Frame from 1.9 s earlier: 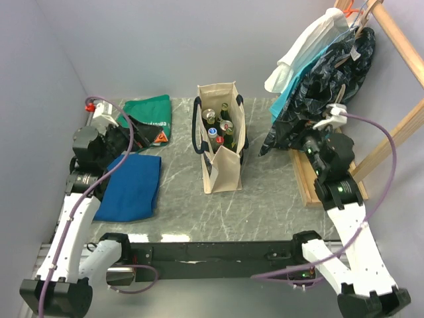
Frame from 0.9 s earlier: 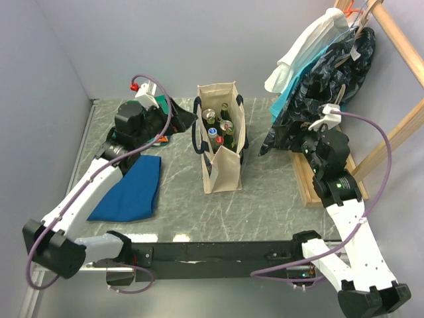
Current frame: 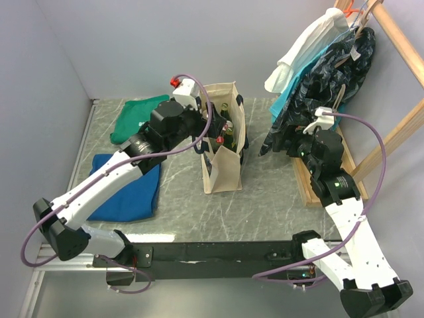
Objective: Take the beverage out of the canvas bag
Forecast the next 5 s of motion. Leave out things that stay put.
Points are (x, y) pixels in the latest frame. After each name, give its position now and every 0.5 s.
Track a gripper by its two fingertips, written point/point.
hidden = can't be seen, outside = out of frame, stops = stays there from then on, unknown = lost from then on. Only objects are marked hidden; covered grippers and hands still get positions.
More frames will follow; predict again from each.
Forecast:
robot's left gripper: (203, 116)/(226, 121) (216, 123)/(237, 132) (212, 132)/(234, 140) (210, 133)/(231, 140) (214, 137)/(235, 145) (212, 136)/(235, 144) (209, 133)/(233, 139) (211, 133)/(234, 140) (214, 138)/(235, 144) (216, 138)/(231, 143) (216, 139)/(230, 143)

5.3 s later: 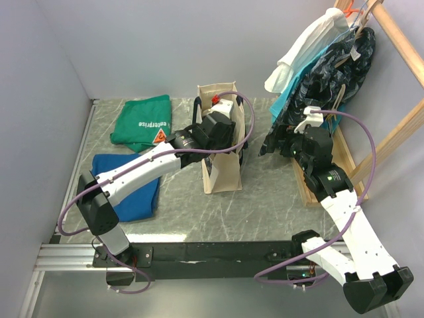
robot's left gripper: (216, 139)/(229, 142) (215, 139)/(229, 143) (216, 140)/(229, 143) (218, 140)/(225, 142) (218, 140)/(225, 142) (218, 140)/(225, 142) (219, 140)/(226, 142) (219, 139)/(226, 142) (218, 137)/(225, 140) (219, 135)/(226, 137) (222, 126)/(230, 129)

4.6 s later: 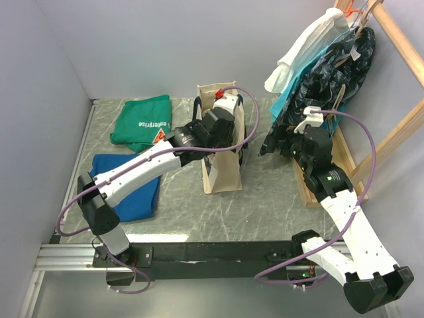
cola bottle with red cap: hidden hidden hidden (223, 139) (221, 135) (220, 131) (217, 124) (211, 114) (188, 108) (170, 108) (173, 111)
robot's left gripper: (219, 132)/(227, 134) (222, 126)/(230, 129) (221, 124)/(229, 127) (220, 115)/(228, 117) (218, 108)/(226, 111) (217, 103)/(226, 106) (213, 94)/(222, 97) (206, 77)/(215, 80) (171, 62)/(181, 63) (150, 70)/(159, 70) (163, 80)/(171, 80)

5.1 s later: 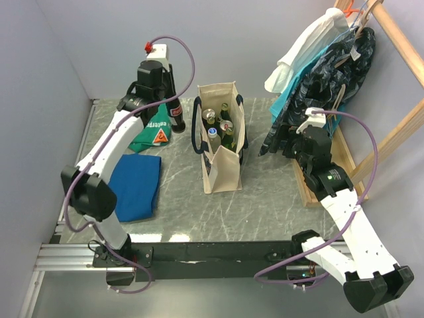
robot's left gripper: (166, 83)/(173, 83) (169, 88)/(176, 88) (172, 91)/(178, 91) (170, 90)/(176, 90) (171, 90)/(177, 90) (171, 91)/(178, 91) (171, 91)/(178, 91) (172, 91)/(178, 91) (172, 91)/(178, 92) (172, 91)/(182, 91) (166, 88)/(185, 89)
robot's right gripper: (273, 137)/(297, 140) (276, 136)/(301, 140) (280, 135)/(305, 139) (282, 135)/(307, 141) (282, 137)/(307, 142) (282, 137)/(306, 142) (282, 138)/(307, 143) (282, 139)/(306, 145) stops

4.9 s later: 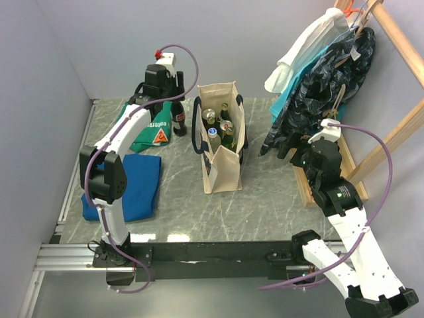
robot's left gripper: (169, 90)/(184, 91) (158, 77)/(181, 77) (176, 67)/(200, 70) (184, 69)/(209, 75) (199, 71)/(221, 79) (221, 113)/(240, 125) (217, 125)/(235, 137) (210, 133)/(230, 145) (205, 126)/(226, 137) (205, 126)/(227, 137) (209, 129)/(229, 140)
robot's right gripper: (282, 142)/(307, 148) (282, 142)/(306, 148) (283, 144)/(306, 153) (282, 138)/(305, 147) (278, 142)/(302, 149) (274, 142)/(297, 147) (259, 135)/(282, 136) (245, 137)/(266, 137) (235, 143)/(256, 141) (242, 150)/(249, 149) (239, 159)/(244, 157)

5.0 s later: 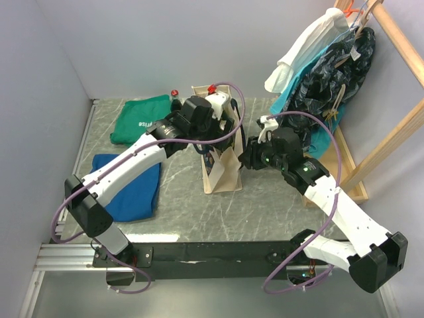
robot's left gripper: (208, 129)/(229, 140) (212, 127)/(233, 138) (220, 119)/(240, 130) (216, 117)/(236, 128) (215, 124)/(234, 134) (207, 123)/(227, 132) (203, 126)/(223, 135) (204, 128)/(223, 136) (207, 130)/(221, 135) (208, 131)/(220, 137) (210, 133)/(218, 137)
robot's right gripper: (239, 158)/(244, 157) (237, 161)/(249, 158) (241, 156)/(258, 153) (251, 142)/(273, 139) (254, 139)/(277, 137) (252, 139)/(275, 137) (251, 140)/(274, 137) stops

